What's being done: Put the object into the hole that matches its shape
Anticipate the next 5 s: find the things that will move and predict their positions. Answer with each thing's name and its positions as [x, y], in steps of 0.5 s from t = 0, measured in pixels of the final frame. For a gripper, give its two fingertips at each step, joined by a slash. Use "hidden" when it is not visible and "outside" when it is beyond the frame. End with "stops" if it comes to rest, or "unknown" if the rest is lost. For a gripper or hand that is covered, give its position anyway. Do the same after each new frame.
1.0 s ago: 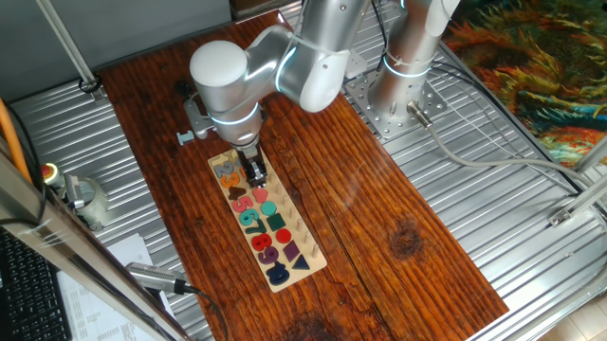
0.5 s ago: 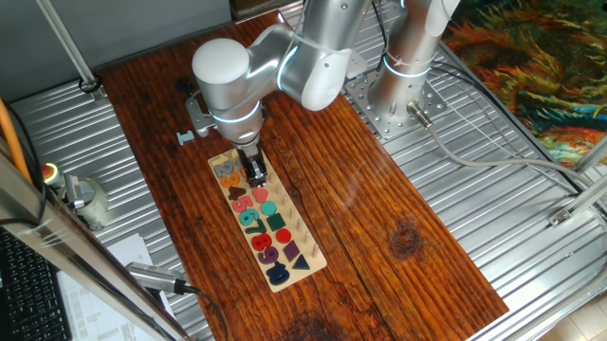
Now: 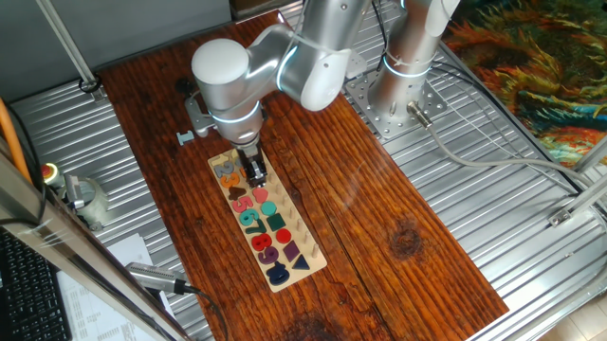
gripper: [259, 184]/[254, 174] [259, 185]/[254, 174] [259, 184]/[255, 174] [259, 184]/[254, 174] [260, 187]/[253, 171] [261, 185]/[253, 168] [259, 181]/[256, 175] [257, 177]/[257, 177] [247, 162]/[247, 162] [232, 132]/[232, 132] [230, 123]/[230, 123]

